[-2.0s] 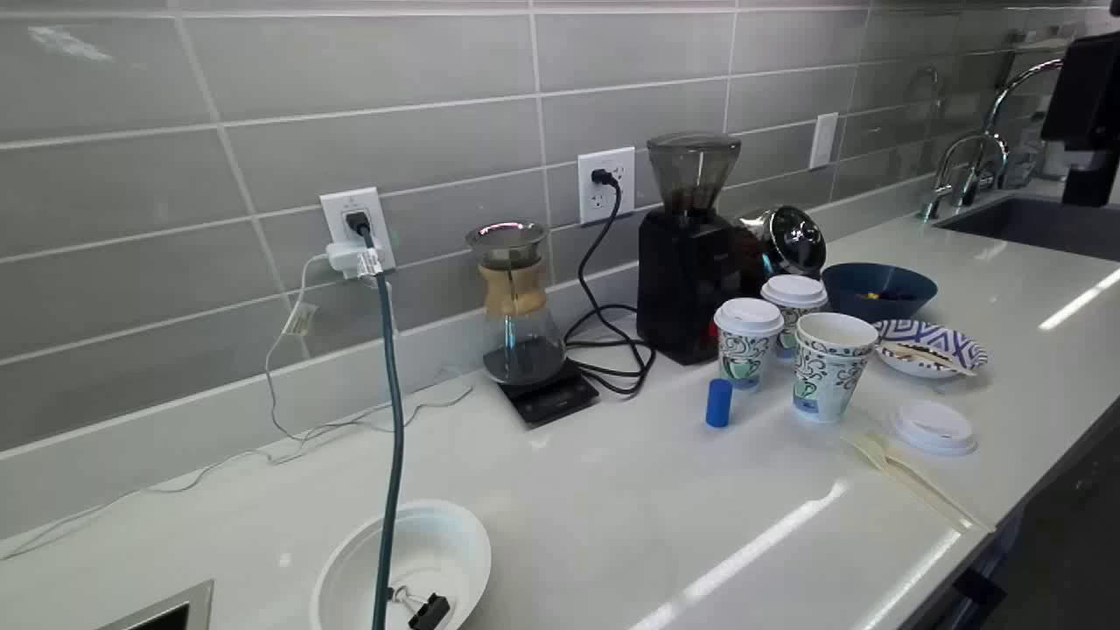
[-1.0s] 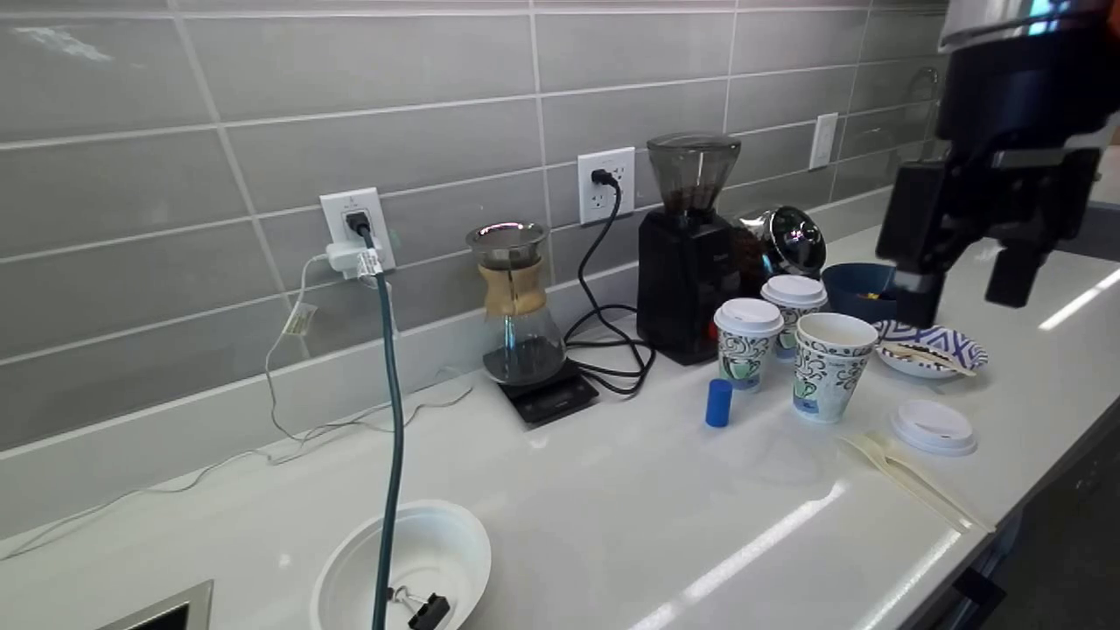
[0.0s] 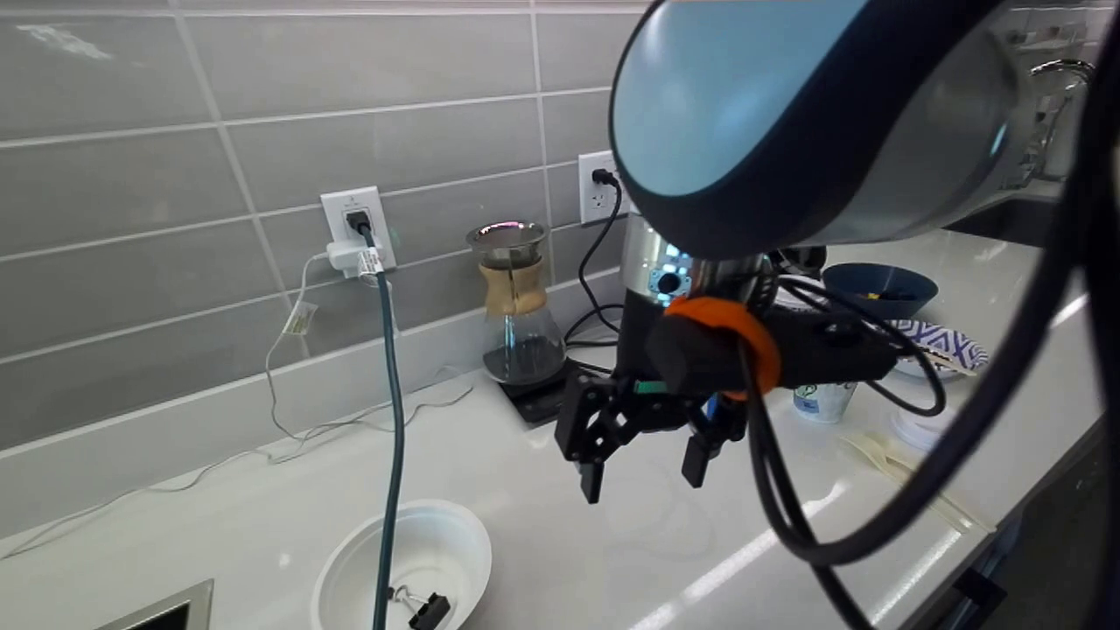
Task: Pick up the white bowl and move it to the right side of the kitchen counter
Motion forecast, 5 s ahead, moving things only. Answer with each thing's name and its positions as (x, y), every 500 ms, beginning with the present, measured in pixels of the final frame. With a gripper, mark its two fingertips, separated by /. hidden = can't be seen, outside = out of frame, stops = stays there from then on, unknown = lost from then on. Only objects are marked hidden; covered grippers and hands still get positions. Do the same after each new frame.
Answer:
white bowl: (401, 579) (401, 579) (401, 579) (401, 579) (401, 579) (401, 579) (408, 563) (436, 516) (535, 468) (622, 453) (682, 459)
black binder clip: (422, 609) (422, 609) (422, 609) (422, 609) (422, 609) (422, 609) (427, 590) (452, 542) (546, 494) (629, 480) (685, 485)
gripper: (687, 481)/(594, 495) (642, 500)/(549, 511) (643, 499)/(550, 512) (613, 537)/(519, 552) (560, 555)/(467, 566) (508, 573)/(453, 577) (477, 569)/(471, 570) (506, 518)/(501, 517) (600, 480)/(596, 479) (695, 472)/(690, 469) (763, 487)/(758, 484)

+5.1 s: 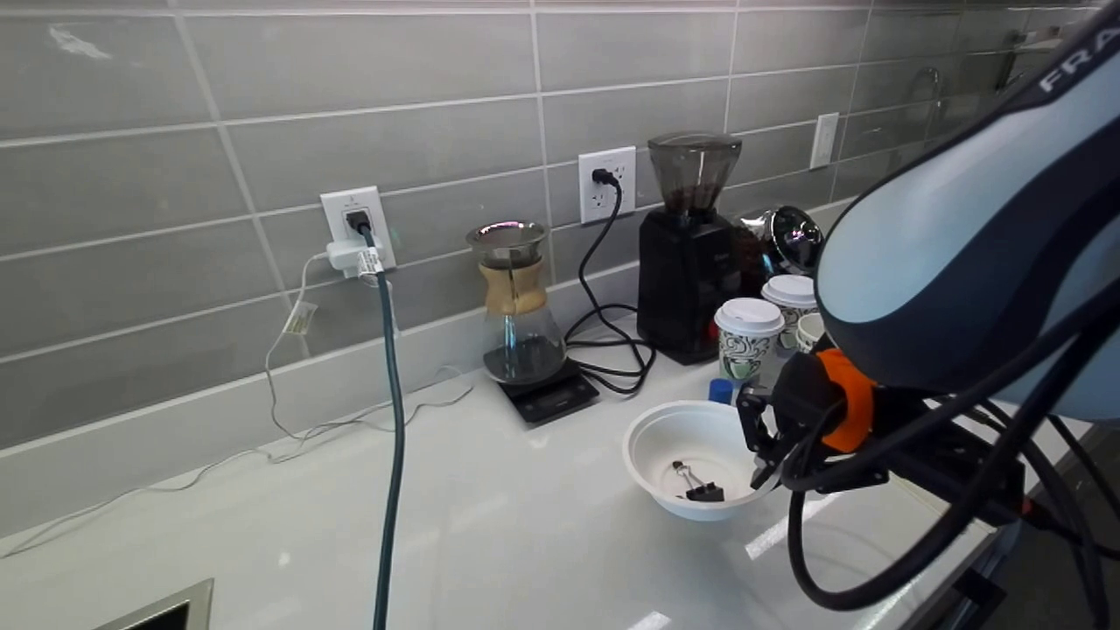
white bowl: (698, 460) (698, 449) (735, 390) (776, 387) (779, 406) (795, 442) (802, 451) (795, 452) (786, 452) stops
black binder clip: (700, 486) (700, 473) (731, 408) (768, 406) (774, 426) (785, 458) (790, 466) (785, 469) (778, 472) stops
patterned paper cup without lid: (831, 366) (831, 366) (831, 366) (831, 366) (825, 363) (844, 369) (859, 378) (875, 391) (891, 403) (907, 415) (910, 416)
gripper: (762, 487)/(756, 484) (761, 480)/(756, 477) (787, 414)/(783, 411) (840, 417)/(835, 413) (842, 434)/(837, 431) (860, 471)/(855, 468) (867, 481)/(862, 478) (863, 482)/(857, 479) (849, 481)/(844, 479) (859, 452)/(817, 427) (960, 354)/(882, 307)

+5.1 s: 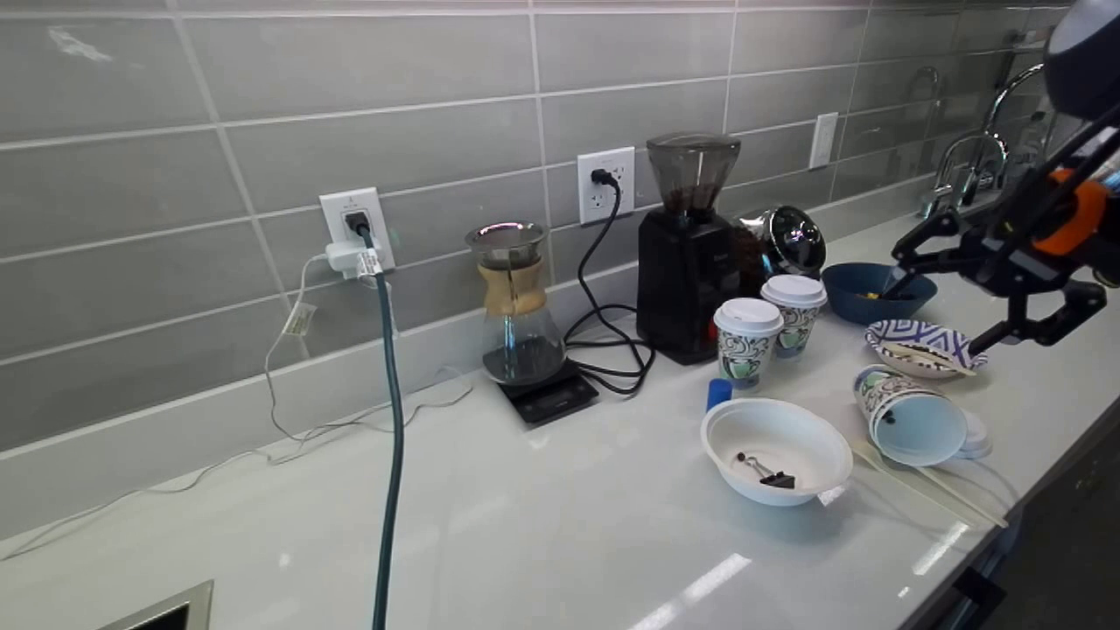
patterned paper cup without lid: (910, 416) (910, 416) (910, 416) (907, 412) (904, 407) (902, 402) (911, 388) (920, 374) (929, 355) (943, 303) (963, 277)
gripper: (971, 349)/(892, 300) (1006, 382)/(928, 322) (1003, 385)/(925, 324) (978, 418)/(914, 352) (930, 428)/(891, 366) (888, 393)/(876, 366) (877, 360)/(875, 357) (869, 358)/(866, 355) (903, 356)/(899, 353) (903, 298)/(898, 297) (918, 271)/(912, 271)

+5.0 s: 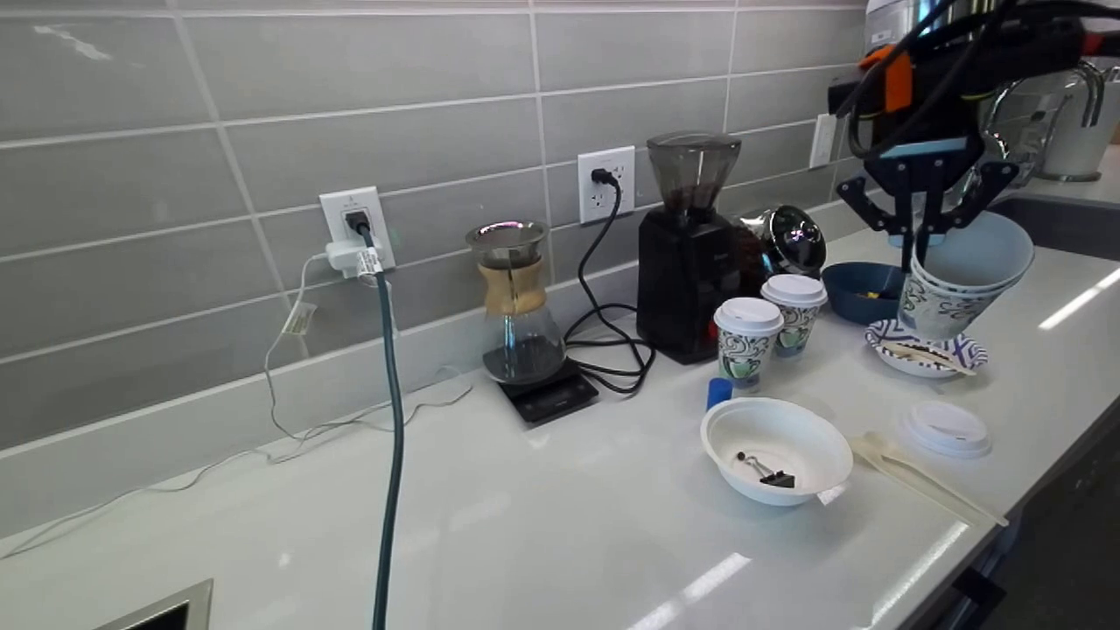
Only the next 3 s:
patterned paper cup without lid: (963, 277) (909, 327) (870, 358) (849, 361) (829, 367) stops
gripper: (918, 271)/(912, 271) (873, 325)/(868, 324) (837, 347)/(833, 346) (842, 341)/(817, 338) (862, 331)/(795, 322) (905, 301)/(823, 283) (1021, 272)/(940, 248)

